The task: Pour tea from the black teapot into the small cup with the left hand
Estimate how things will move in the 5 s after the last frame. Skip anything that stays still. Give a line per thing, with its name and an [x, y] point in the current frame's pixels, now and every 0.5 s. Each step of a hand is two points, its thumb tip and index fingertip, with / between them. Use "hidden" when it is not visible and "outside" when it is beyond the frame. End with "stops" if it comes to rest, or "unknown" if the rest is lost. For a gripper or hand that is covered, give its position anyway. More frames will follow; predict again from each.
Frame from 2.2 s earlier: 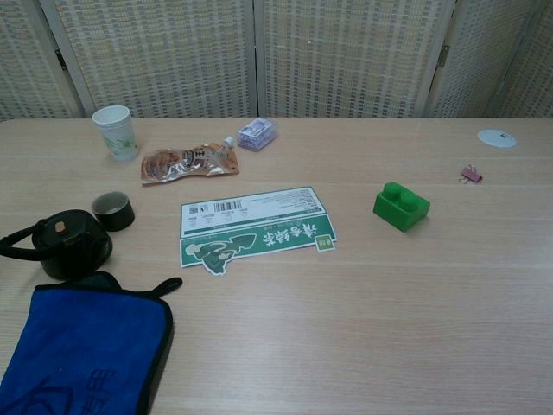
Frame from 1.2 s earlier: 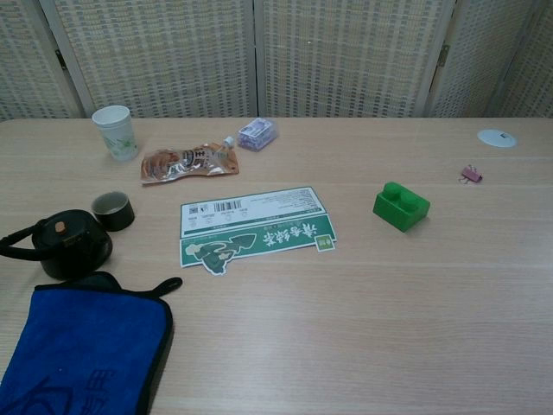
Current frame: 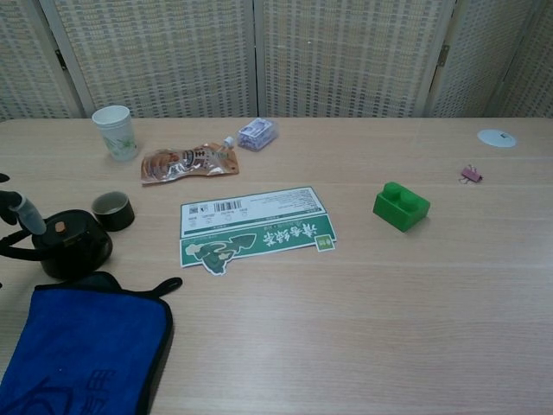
black teapot: [69, 245] [69, 245] [69, 245] [67, 246] [66, 247] [66, 248] [64, 251] [59, 254] [51, 262] [44, 256] [33, 228]
left robot hand: [0, 285]/[41, 230] [0, 289]/[36, 241] [3, 294]/[37, 250] [3, 299]/[33, 256] [2, 305]/[31, 264] [4, 312]/[29, 274] [7, 319]/[25, 286] [13, 319]/[10, 292] [37, 289]/[1, 274] [53, 233]/[0, 229] [45, 177]/[0, 182]

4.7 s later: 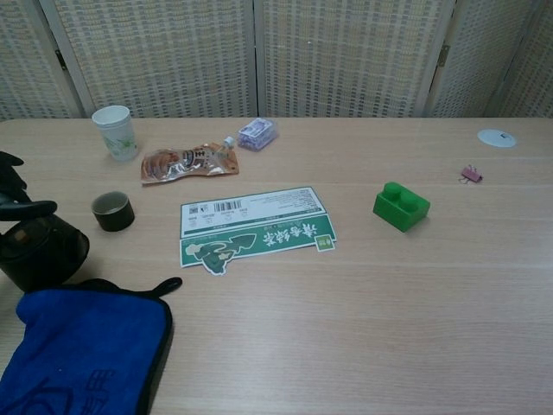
black teapot: [41, 249] [28, 214] [24, 198] [26, 189] [34, 181] [44, 178] [46, 174] [49, 173] [54, 174] [57, 172] [56, 170]
left robot hand: [54, 207]/[0, 207] [39, 157]/[0, 164] [30, 154]/[0, 153] [37, 150]/[0, 149] [30, 159]/[3, 142] [40, 164]/[18, 141] [52, 167]/[27, 143] [59, 169]/[35, 145] [66, 172]/[45, 151] stops

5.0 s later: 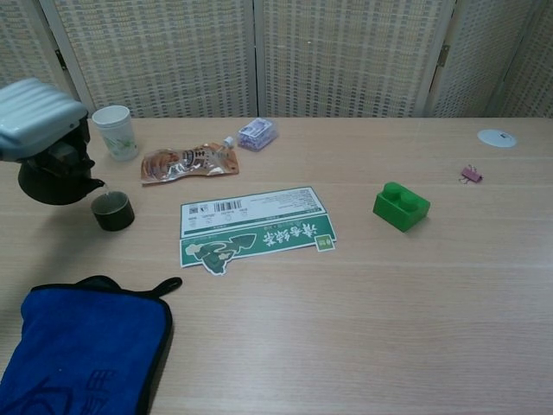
black teapot: [56, 170] [49, 164] [44, 163] [43, 162] [42, 161] [43, 162] [48, 163] [67, 165] [59, 164] [46, 192] [42, 220]
left robot hand: [69, 171]/[49, 150] [64, 168]/[47, 148] [60, 168]/[44, 148] [59, 169]/[43, 149] [59, 168]/[43, 149] [59, 168]/[44, 149] [62, 168]/[45, 147] [65, 156]/[44, 134] [64, 107]/[26, 114] [55, 129]/[15, 139] [58, 166]/[15, 174]

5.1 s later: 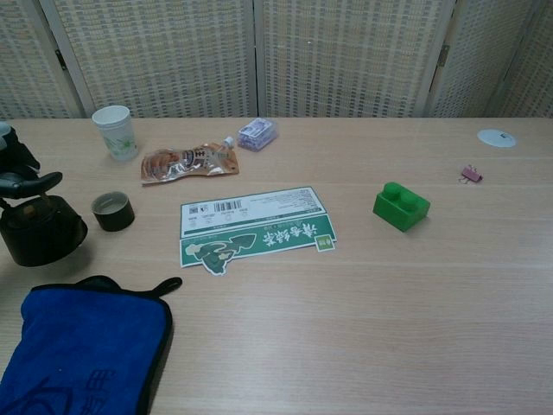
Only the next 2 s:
black teapot: [41, 227] [47, 236] [46, 242] stops
left robot hand: [60, 176]/[16, 183] [66, 195]/[21, 198] [68, 203]/[31, 207] [60, 188]/[38, 196] [49, 170]/[41, 182]

